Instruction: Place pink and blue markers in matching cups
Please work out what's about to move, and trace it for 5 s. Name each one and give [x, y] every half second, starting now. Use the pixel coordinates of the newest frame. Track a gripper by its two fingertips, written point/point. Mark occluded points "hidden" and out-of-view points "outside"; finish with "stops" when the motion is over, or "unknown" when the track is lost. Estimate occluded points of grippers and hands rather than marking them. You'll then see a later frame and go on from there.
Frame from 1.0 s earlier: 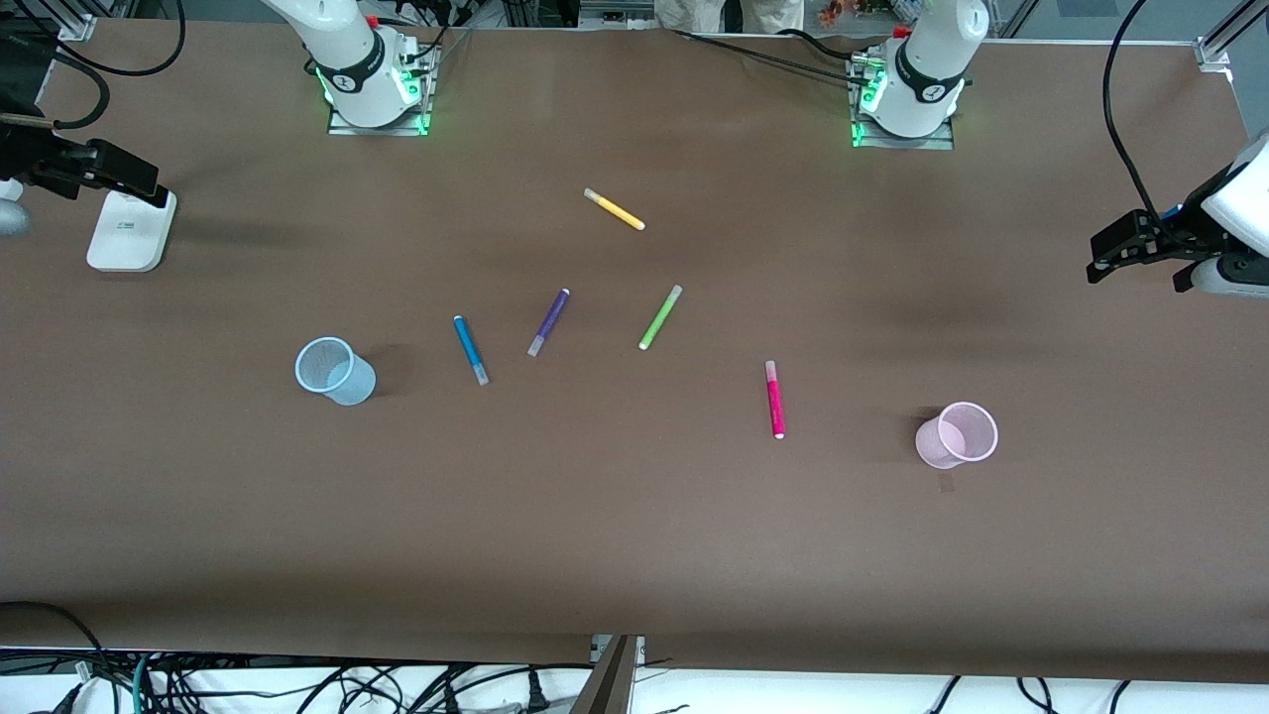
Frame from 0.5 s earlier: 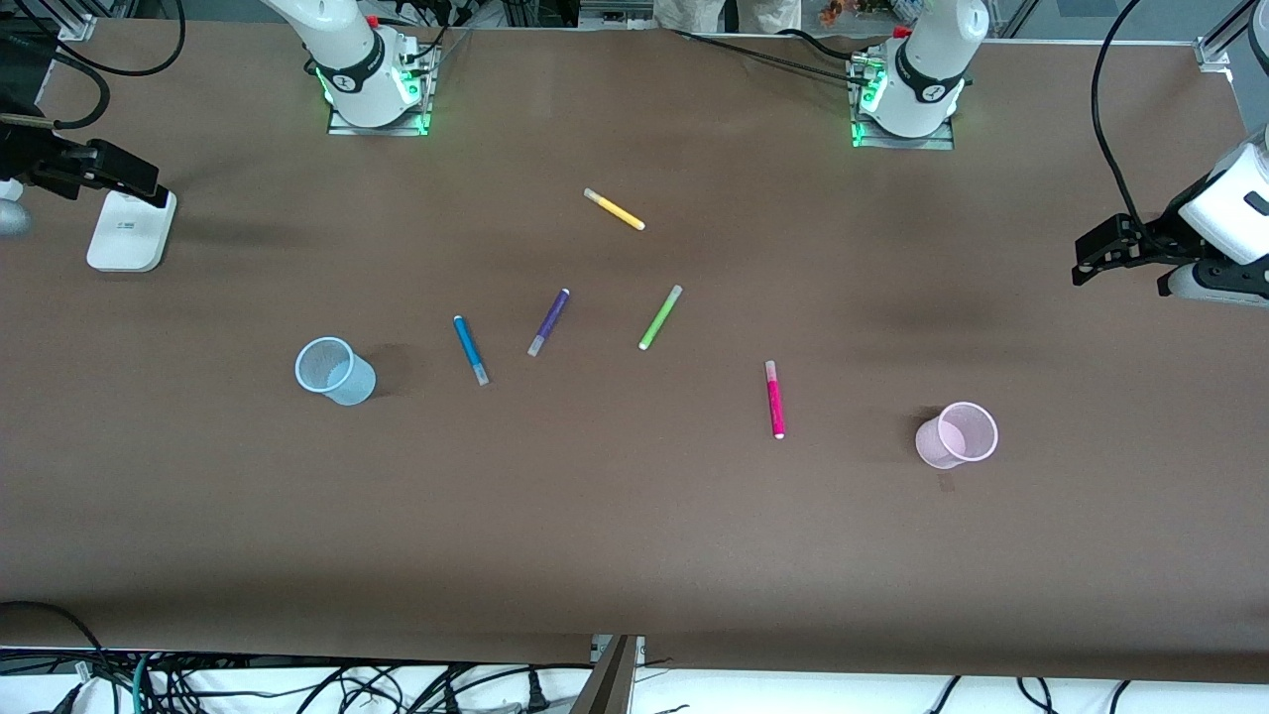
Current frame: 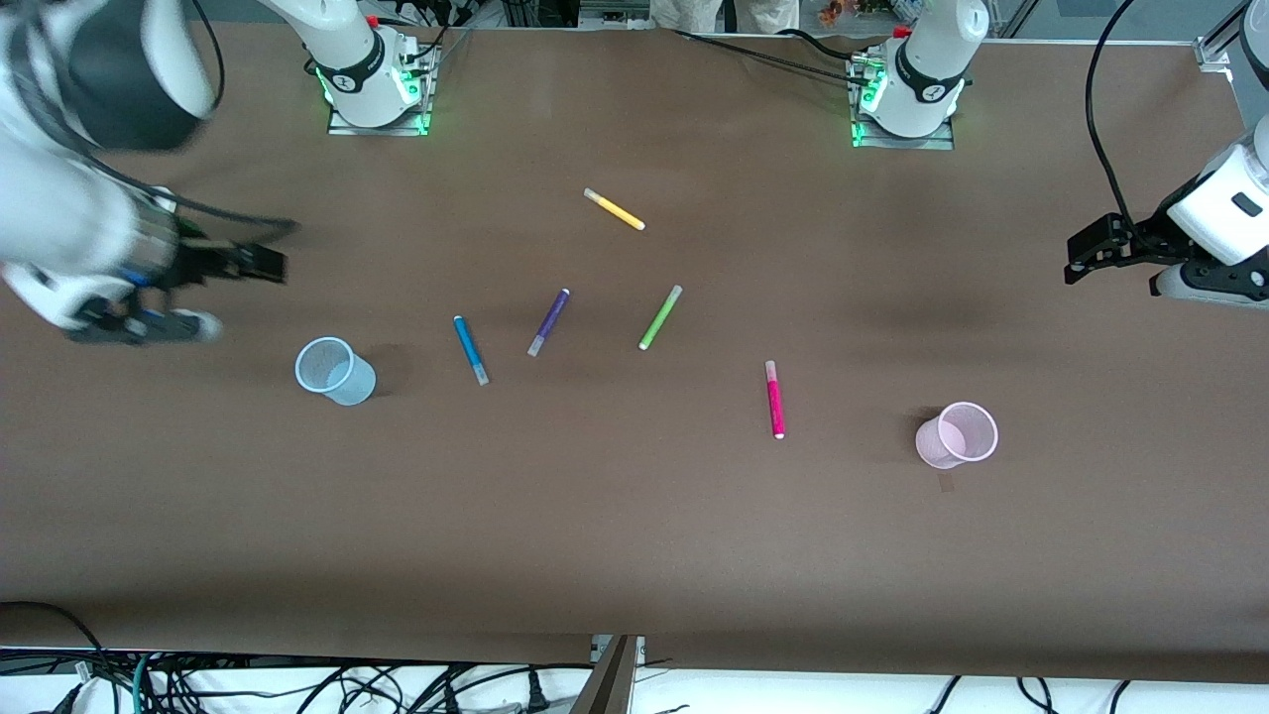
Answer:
blue marker: [470, 349] [470, 349] [470, 349] [470, 349] hidden hidden hidden hidden hidden [321, 359] [328, 362]
pink marker: [775, 399] [775, 399] [775, 399] [775, 399] [775, 399] hidden hidden hidden hidden [944, 393] [979, 399]
robot's left gripper: [1068, 278]/[1147, 288] [1032, 300]/[1103, 311] [922, 374]/[988, 377] [792, 404]/[850, 410] [772, 402]/[825, 415] [752, 399]/[801, 414] [764, 395]/[793, 404] [778, 397]/[788, 400] [857, 367]/[867, 371] [938, 375]/[948, 381] [981, 398]/[989, 405]
robot's right gripper: [202, 276]/[275, 276] [362, 360]/[423, 349] [420, 390]/[474, 376] [439, 390]/[490, 375] [444, 382]/[493, 368] [459, 380]/[484, 372] [473, 381]/[481, 378] [446, 378]/[454, 372] [371, 367]/[375, 357] [326, 370]/[327, 359] [339, 372]/[339, 361]

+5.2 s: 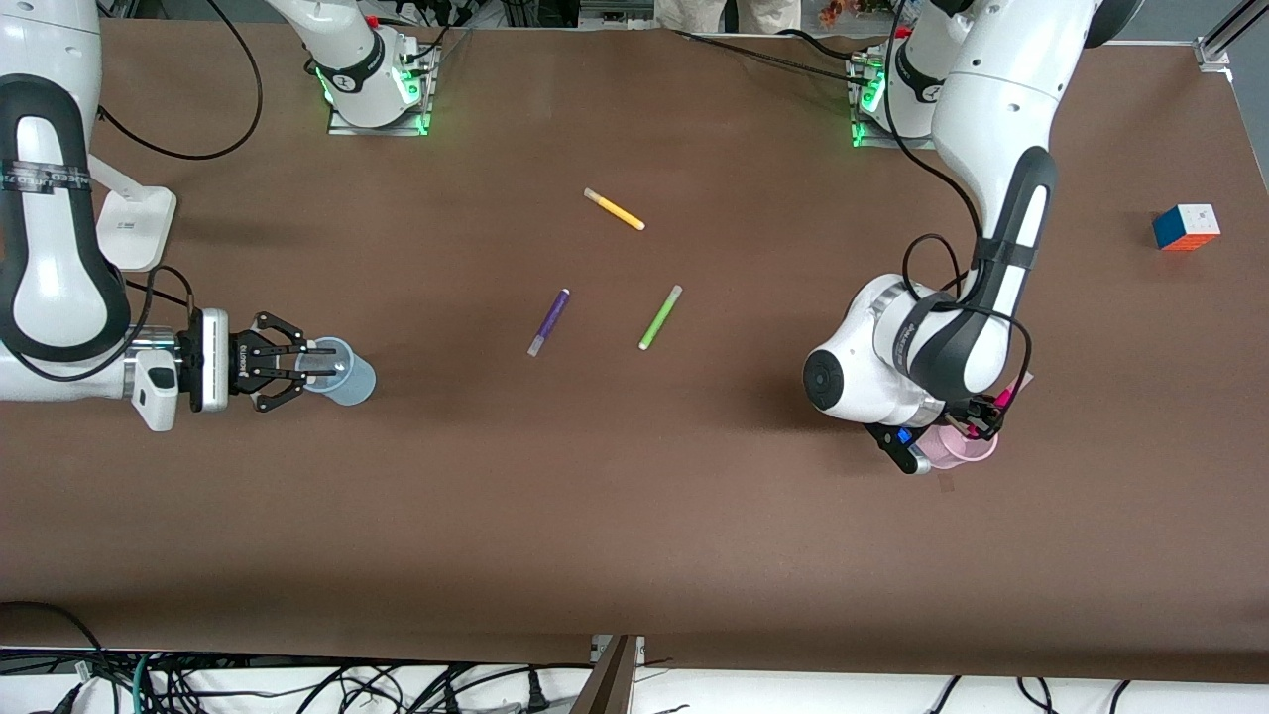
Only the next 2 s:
pink marker: [999, 403] [978, 424] [965, 428] stops
robot's left gripper: [993, 403]/[1001, 410] [994, 403]/[1010, 417] [958, 395]/[1005, 432] [932, 357]/[1002, 376] [1044, 330]/[1126, 327]
robot's right gripper: [334, 372]/[334, 354] [291, 386]/[300, 328] [241, 349]/[284, 312] [205, 297]/[267, 293] [138, 217]/[215, 216]

